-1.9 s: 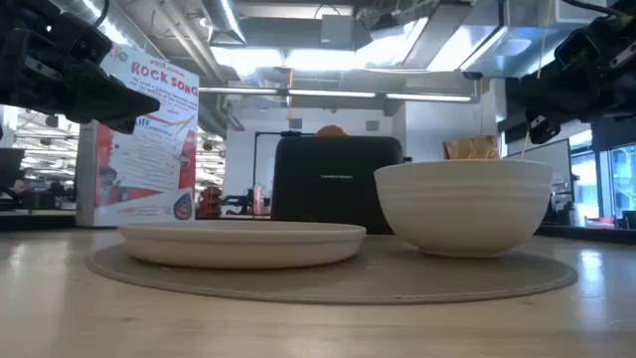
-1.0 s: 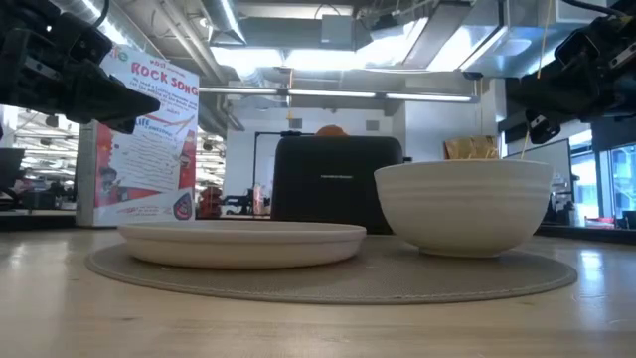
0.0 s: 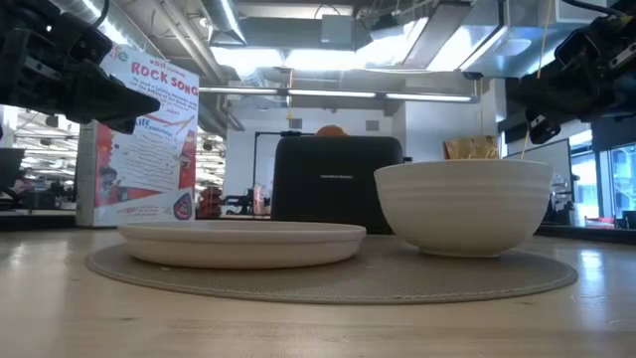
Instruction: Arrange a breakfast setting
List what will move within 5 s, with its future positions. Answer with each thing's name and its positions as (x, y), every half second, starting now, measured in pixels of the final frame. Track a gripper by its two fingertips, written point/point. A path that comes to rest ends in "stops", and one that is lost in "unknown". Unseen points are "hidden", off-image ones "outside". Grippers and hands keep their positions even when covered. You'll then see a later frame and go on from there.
white and red cereal box: (139, 134) (139, 134) (139, 134) (139, 134) (139, 134) (139, 134) (139, 134) (139, 134) (140, 134) (136, 133) (179, 99)
robot's left gripper: (158, 106)/(158, 106) (158, 106)/(158, 106) (165, 68)/(165, 68) (172, 65)/(172, 65) outside outside (101, 29)/(132, 23) (81, 75)/(116, 77) (92, 77)/(117, 79) (115, 77)/(118, 77) (155, 20)/(155, 20)
robot's right gripper: (506, 95)/(506, 95) (493, 55)/(493, 56) (498, 56)/(498, 57) (485, 65)/(485, 74) (478, 62)/(477, 88) (477, 65)/(476, 90) (476, 73)/(477, 98) (475, 83)/(477, 107) (474, 79)/(475, 105) (477, 61)/(475, 88) outside/(457, 12)

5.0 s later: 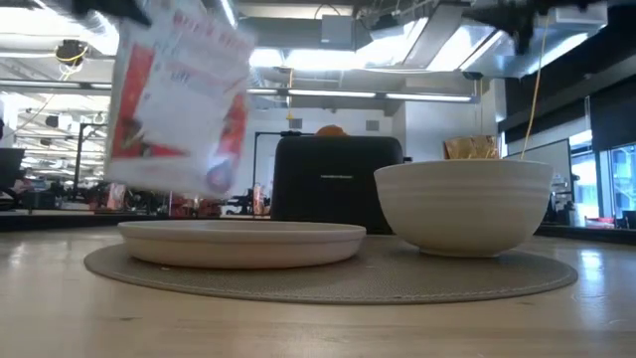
white and red cereal box: (179, 99) (206, 75) (234, 50) (255, 32) (268, 24) (276, 18) (305, 10) (317, 7) (276, 18) (277, 52) (298, 70)
robot's left gripper: (155, 20)/(155, 20) outside outside outside outside outside outside outside (228, 3)/outside (221, 53)/(202, 47) (234, 81)/(211, 86)
robot's right gripper: outside/(457, 12) outside outside outside outside outside outside outside outside outside outside/(458, 4)

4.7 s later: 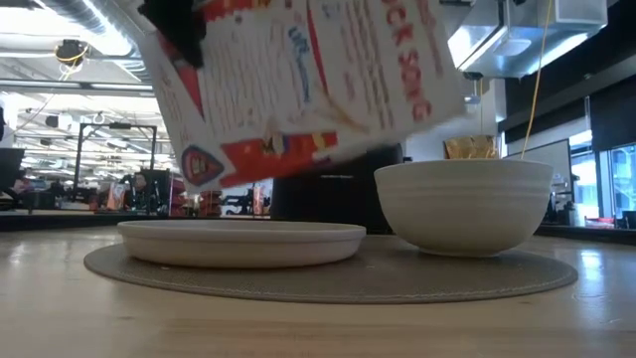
white and red cereal box: (293, 70) (302, 71) (310, 72) (333, 74) (335, 74) (342, 69) (335, 64) (309, 51) (279, 29) (275, 16) (294, 15)
robot's left gripper: (225, 73)/(203, 70) (247, 63)/(224, 71) (259, 56)/(236, 68) (278, 44)/(255, 60) (280, 42)/(258, 57) (277, 48)/(255, 62) (264, 61)/(243, 69) (242, 52)/(227, 50) (232, 21)/(231, 3) outside outside
robot's right gripper: outside outside/(459, 4) outside/(459, 5) outside/(459, 5) outside/(455, 7) outside/(446, 5) outside outside outside outside outside

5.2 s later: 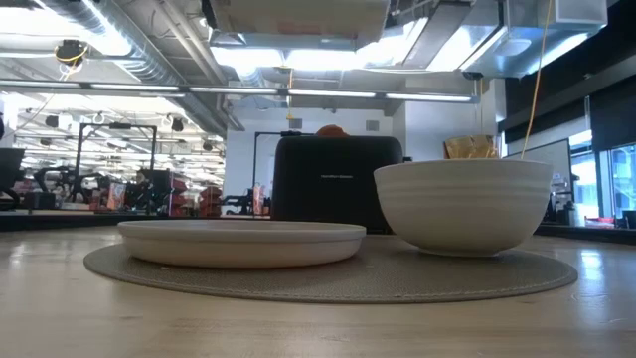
white and red cereal box: (300, 15) (330, 23) (285, 46) (194, 107) (177, 125) (179, 130) stops
robot's left gripper: outside outside outside (183, 58)/(184, 58) (169, 87)/(169, 87) (169, 89)/(176, 89) (160, 26)/(178, 20) outside outside (282, 0)/outside (277, 10)/outside
robot's right gripper: outside outside outside outside outside outside (396, 18)/(407, 34) (358, 71)/(367, 85) (348, 88)/(357, 98) (335, 119)/(341, 126) (338, 129)/(338, 130)

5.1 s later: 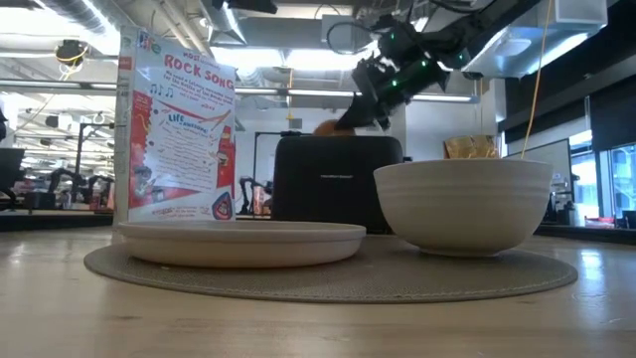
bagel half: (334, 140) (320, 59) hidden hidden hidden hidden hidden (241, 55) (219, 107) (204, 185) (205, 214)
robot's left gripper: (275, 13)/outside outside outside outside outside outside outside (253, 20)/(254, 17) (209, 105)/(211, 102) (207, 173)/(209, 171) (186, 195)/(198, 186)
robot's right gripper: (336, 123)/(337, 124) (329, 35)/(329, 35) outside outside outside outside outside outside outside outside/(342, 6) outside/(343, 8)

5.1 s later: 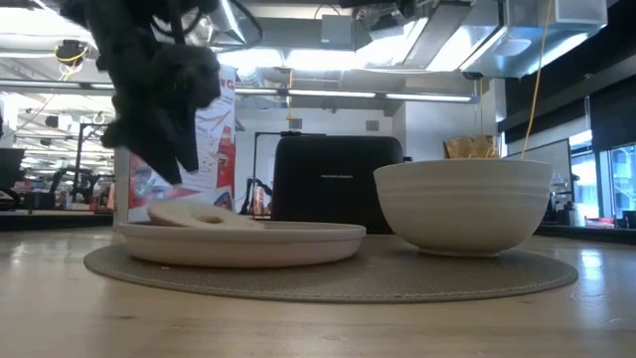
bagel half: (206, 218) (216, 228) stops
robot's left gripper: (181, 181)/(196, 170) outside outside outside outside outside outside outside outside (34, 43)/outside outside
robot's right gripper: outside/(342, 8) outside/(342, 7) outside/(342, 7) outside/(340, 14) outside/(341, 15) outside/(340, 13) outside/(339, 12) outside/(337, 9) outside/(337, 9) outside outside

